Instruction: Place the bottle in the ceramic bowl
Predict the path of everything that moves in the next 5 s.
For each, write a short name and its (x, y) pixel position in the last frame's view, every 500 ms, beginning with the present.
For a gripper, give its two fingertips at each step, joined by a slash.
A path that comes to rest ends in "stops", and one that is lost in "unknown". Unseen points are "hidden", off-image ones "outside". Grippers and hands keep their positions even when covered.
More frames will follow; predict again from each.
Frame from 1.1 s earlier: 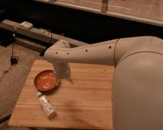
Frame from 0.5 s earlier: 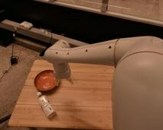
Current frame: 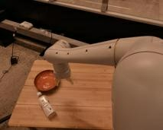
robot's right gripper: (57, 86)/(73, 84) (57, 86)/(73, 84) (57, 86)/(73, 84) (57, 86)/(73, 84) (46, 94)/(63, 90) (33, 105)/(50, 97) (31, 109)/(47, 100) (32, 109)/(47, 100) (33, 110)/(47, 100) (36, 110)/(48, 100) (39, 106)/(43, 103)

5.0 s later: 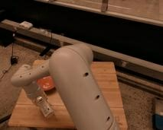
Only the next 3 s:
white plastic bottle: (45, 106) (38, 102) (39, 90) (40, 80) (42, 77) (46, 77) (48, 78)
robot's right gripper: (39, 106)/(43, 103) (35, 100)/(36, 99) (36, 87)/(37, 87) (37, 77)/(38, 77) (34, 77)/(43, 72) (36, 78)/(52, 71) (36, 78)/(52, 71)

